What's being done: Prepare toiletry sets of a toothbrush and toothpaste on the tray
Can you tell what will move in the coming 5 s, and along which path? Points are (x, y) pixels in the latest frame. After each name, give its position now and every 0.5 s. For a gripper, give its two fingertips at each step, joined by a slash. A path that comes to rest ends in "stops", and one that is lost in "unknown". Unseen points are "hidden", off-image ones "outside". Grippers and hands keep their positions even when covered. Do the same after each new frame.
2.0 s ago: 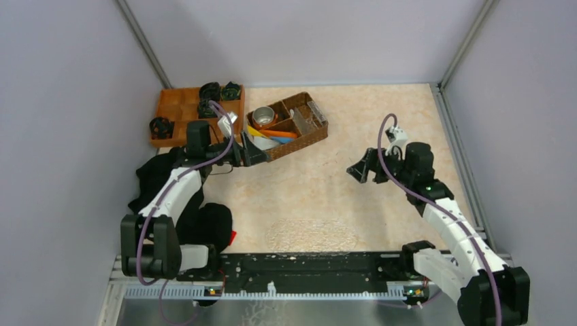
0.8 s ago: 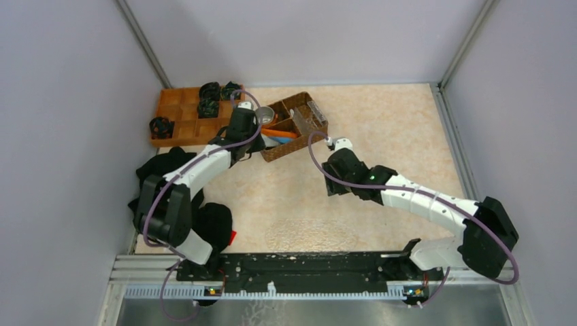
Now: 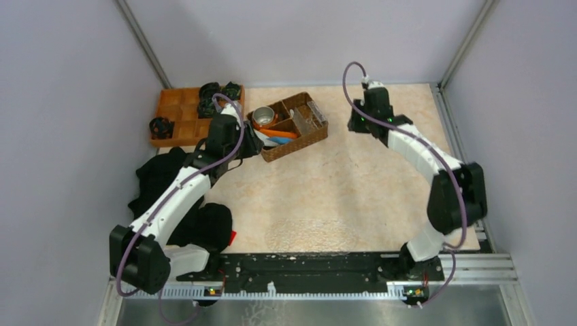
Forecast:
brown wicker basket with compartments: (288, 126) (288, 126) (285, 128) (278, 133) (275, 135) (275, 136) (280, 136) (287, 137) (304, 138) (314, 139) (314, 140)
clear plastic holder: (307, 117) (307, 117) (304, 119) (298, 127) (296, 130) (296, 131) (301, 133) (308, 136) (325, 138) (336, 139) (335, 140)
left gripper: (263, 149)/(252, 127) (265, 166)/(252, 144) (267, 170)/(253, 147) (268, 174)/(255, 152) (268, 176)/(256, 154) (268, 176)/(256, 154) (269, 177)/(257, 154) (270, 177)/(258, 155) (273, 178)/(261, 153) (278, 173)/(262, 147) (284, 192)/(271, 164)
right gripper: (349, 129)/(354, 101) (319, 95)/(321, 70) (316, 106)/(319, 83) (311, 119)/(311, 96) (302, 108)/(304, 85) (300, 109)/(300, 86) (307, 118)/(303, 95) (318, 122)/(312, 100) (336, 122)/(330, 100) (351, 129)/(350, 101) (349, 166)/(354, 136)

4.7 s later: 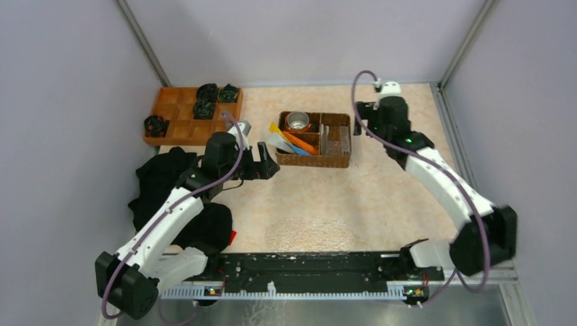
left gripper: (279, 168)/(262, 142) (289, 213)/(279, 183) (293, 243)/(288, 211) (304, 240)/(298, 208) (303, 234)/(297, 203) (301, 236)/(293, 204) (299, 255)/(288, 220) (297, 268)/(289, 232) (302, 262)/(291, 227) (304, 258)/(292, 224) (304, 254)/(291, 221)
right gripper: (354, 135)/(357, 104) (344, 193)/(351, 165) (339, 233)/(346, 208) (336, 234)/(344, 210) (333, 230)/(340, 205) (329, 233)/(339, 206) (324, 251)/(335, 222) (318, 265)/(326, 233) (323, 260)/(333, 230) (324, 257)/(334, 228) (323, 251)/(334, 224)

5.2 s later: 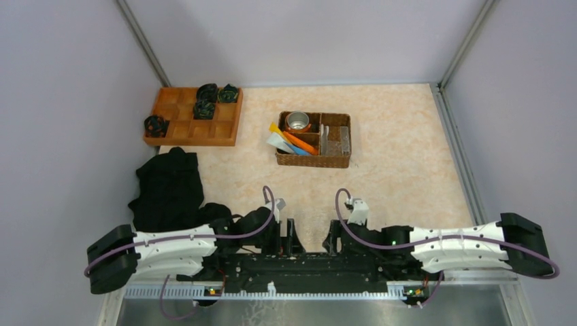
clear plastic holder: (335, 140) (335, 140) (335, 140) (335, 140) (335, 140) (335, 140) (335, 140) (335, 140) (334, 138) (333, 132) (333, 123)
left gripper: (305, 251)/(291, 219) (306, 241)/(290, 210) (307, 236)/(291, 205) (307, 232)/(292, 202) (297, 206)/(280, 177) (276, 172)/(264, 146) (282, 182)/(268, 154) (279, 186)/(265, 157) stops
right gripper: (323, 246)/(334, 221) (322, 242)/(331, 218) (320, 238)/(330, 215) (318, 235)/(328, 212) (323, 214)/(331, 188) (346, 168)/(347, 139) (344, 148)/(339, 122) (343, 141)/(339, 113) (343, 140)/(340, 113) (343, 131)/(338, 103) (346, 123)/(339, 95)

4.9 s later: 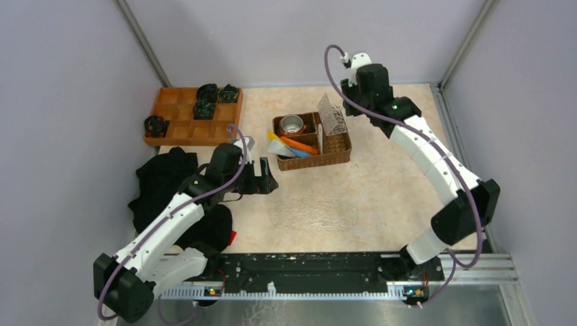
clear plastic holder: (333, 116) (332, 153) (324, 177) (319, 199) (318, 210) (318, 215) stops
left gripper: (278, 186)/(264, 158) (278, 187)/(263, 158) (269, 186)/(253, 156) (261, 187)/(244, 157) (258, 190)/(238, 161) (258, 191)/(239, 162) (259, 191)/(240, 161) (260, 191)/(242, 162) (267, 189)/(252, 158) (274, 188)/(260, 156) (276, 188)/(261, 156)
right gripper: (347, 114)/(342, 83) (342, 158)/(330, 146) (332, 192)/(321, 174) (321, 222)/(311, 200) (316, 234)/(307, 211) (313, 235)/(307, 213) (311, 235)/(304, 214) (304, 242)/(291, 218) (383, 203)/(373, 176) (324, 180)/(338, 167) (330, 173)/(339, 154)

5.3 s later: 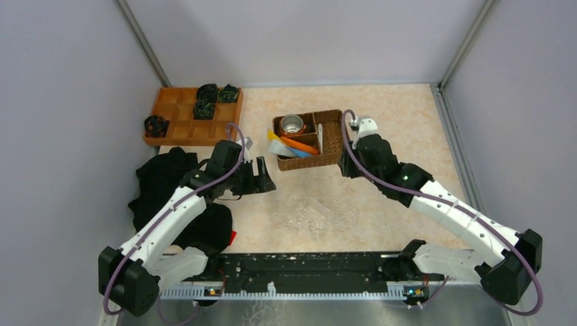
left gripper: (276, 188)/(261, 157) (289, 182)/(274, 150) (294, 186)/(277, 154) (291, 189)/(273, 157) (289, 192)/(271, 160) (288, 197)/(271, 165) (291, 208)/(276, 176) (297, 210)/(284, 178) (299, 211)/(286, 178) (300, 208)/(288, 175) (301, 204)/(291, 171)
right gripper: (341, 171)/(345, 147) (356, 214)/(367, 190) (337, 233)/(346, 208) (329, 229)/(339, 205) (328, 221)/(337, 197) (332, 214)/(341, 192) (333, 222)/(342, 199) (331, 221)/(338, 198) (332, 213)/(338, 189) (332, 209)/(337, 185) (332, 206)/(336, 183)

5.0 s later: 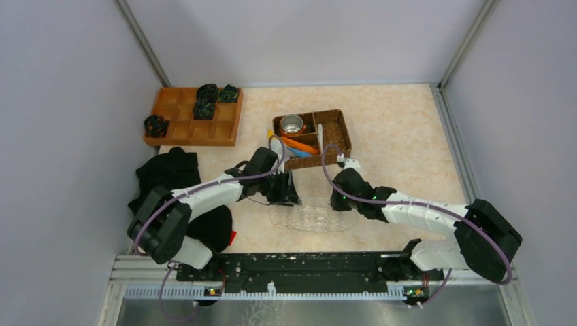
right gripper: (332, 206)/(335, 183) (330, 201)/(334, 177) (333, 201)/(338, 178) (334, 207)/(339, 183) (330, 210)/(335, 187) (327, 208)/(330, 184) (328, 207)/(331, 184) (331, 207)/(333, 183) (333, 207)/(336, 183) (335, 202)/(341, 178) (338, 195)/(346, 168)

